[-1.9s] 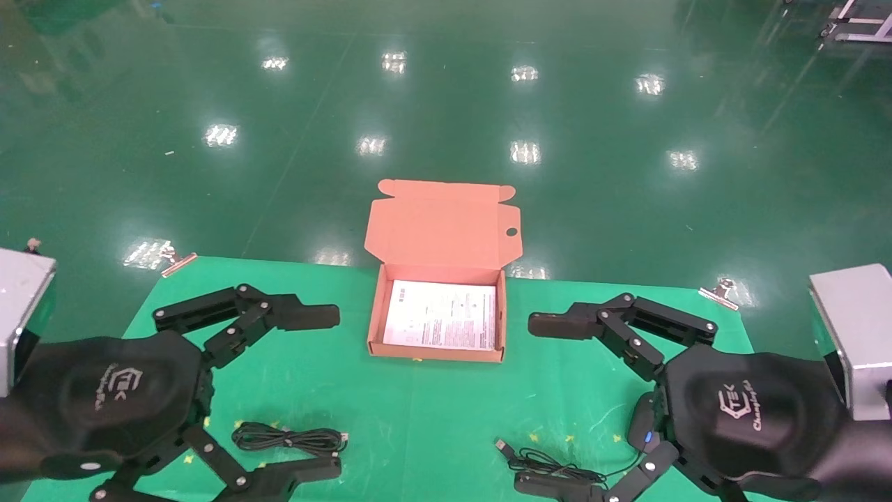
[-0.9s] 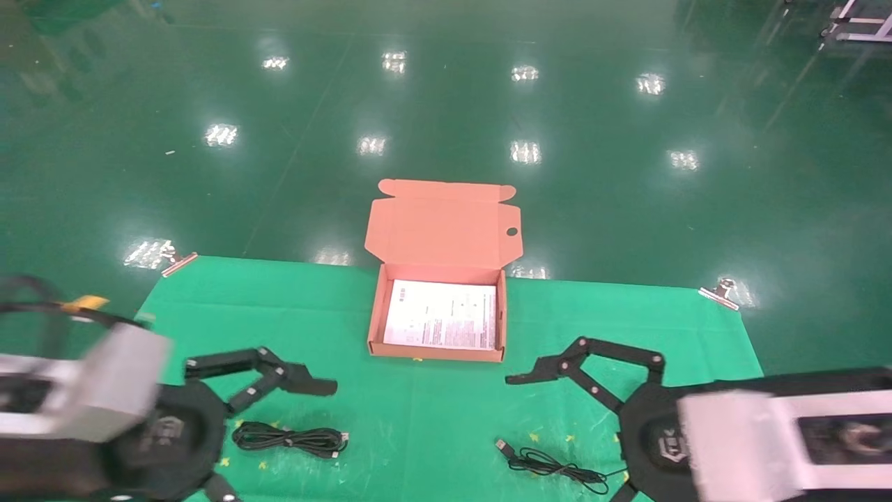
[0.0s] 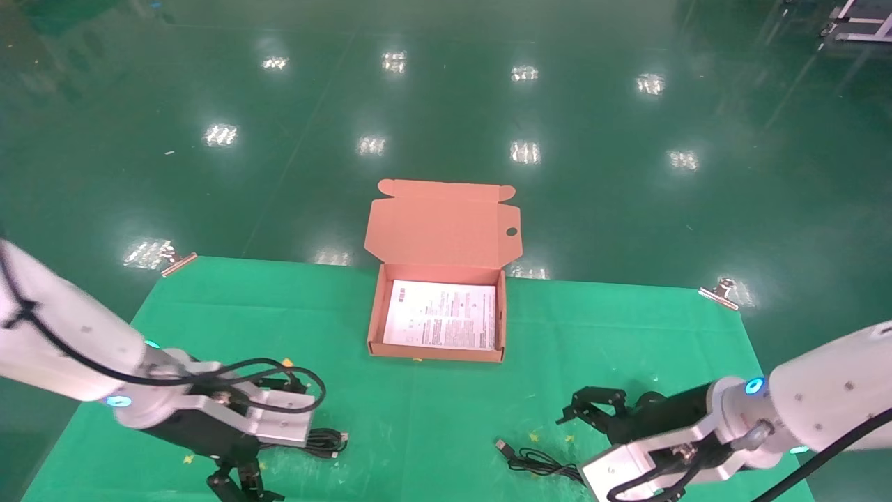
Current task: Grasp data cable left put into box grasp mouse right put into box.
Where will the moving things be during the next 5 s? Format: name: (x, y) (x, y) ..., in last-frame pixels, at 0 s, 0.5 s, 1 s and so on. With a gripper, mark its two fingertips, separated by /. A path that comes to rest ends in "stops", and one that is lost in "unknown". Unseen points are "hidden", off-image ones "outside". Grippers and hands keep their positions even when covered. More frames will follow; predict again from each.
coiled black data cable: (288, 439) (288, 439) (288, 439) (288, 439) (288, 439) (288, 446) (286, 452) (295, 395) (324, 268) (341, 180) (329, 161)
black wired mouse: (647, 421) (647, 421) (647, 421) (647, 421) (647, 421) (647, 421) (647, 421) (647, 398) (567, 280) (469, 196) (450, 190)
robot's left gripper: outside/(300, 437) (294, 494)/(301, 435) (298, 489)/(300, 434) (291, 482)/(291, 428) (292, 479)/(293, 432) (296, 471)/(296, 442) (297, 462)/(297, 452) (297, 409)/(297, 402) (326, 280)/(326, 274) (338, 187)/(337, 180) (328, 164)/(327, 157)
robot's right gripper: (600, 501)/(565, 437) outside/(567, 445) outside/(558, 445) outside/(560, 446) (576, 501)/(560, 449) (570, 491)/(560, 460) (566, 480)/(562, 470) (580, 419)/(579, 414) (570, 227)/(571, 222) (474, 96)/(475, 90) (433, 83)/(433, 76)

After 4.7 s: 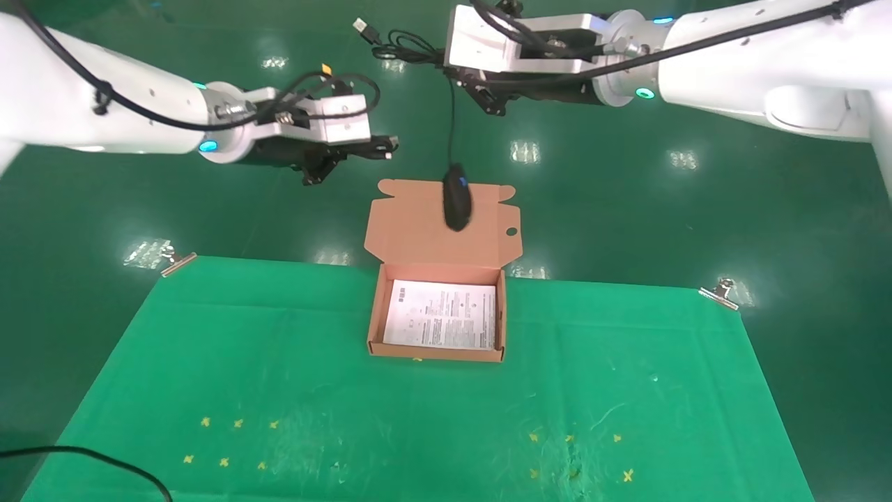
coiled black data cable: (344, 149) (319, 169) (279, 200) (268, 208) (266, 209) (266, 209) (309, 232) (380, 270) (410, 291) (429, 307) (436, 315)
black wired mouse: (457, 198) (446, 184) (424, 243) (414, 295) (409, 318) (406, 323) (407, 327) stops
robot's left gripper: (338, 167)/(337, 160) (315, 176)/(314, 169) (274, 208)/(273, 202) (258, 215)/(258, 209) (258, 216)/(257, 209) (258, 216)/(257, 210) (294, 235)/(293, 229) (375, 270)/(375, 264) (431, 293)/(431, 287) (440, 304)/(441, 297) (428, 276)/(428, 260)
robot's right gripper: (451, 77)/(452, 71) (428, 106)/(428, 100) (416, 173)/(416, 168) (398, 217)/(398, 212) (415, 254)/(416, 249) (433, 270)/(434, 265) (444, 263)/(446, 252) (507, 247)/(514, 217) (551, 255)/(565, 207) (556, 260)/(571, 206) (562, 239)/(576, 183)

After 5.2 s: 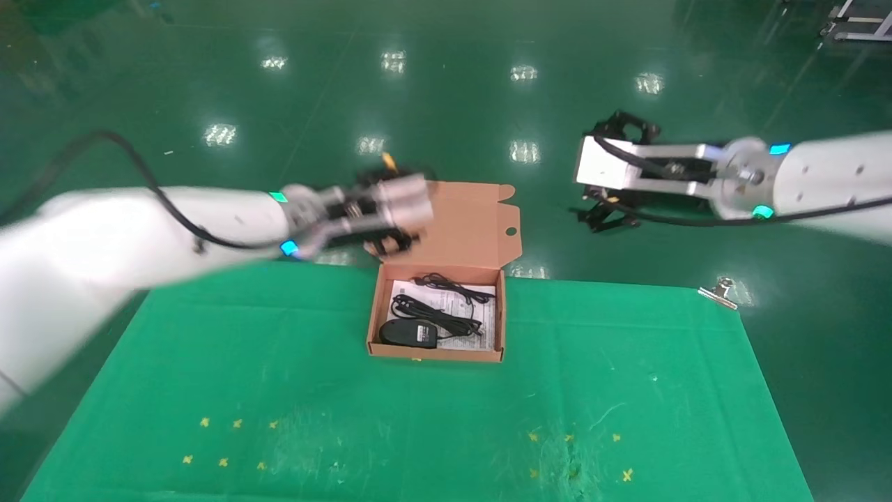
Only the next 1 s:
robot's left gripper: (417, 248)/(415, 225) (408, 270)/(395, 228) (416, 319)/(394, 268)
robot's right gripper: (571, 217)/(583, 158) (563, 241)/(573, 181) (523, 307)/(540, 246)

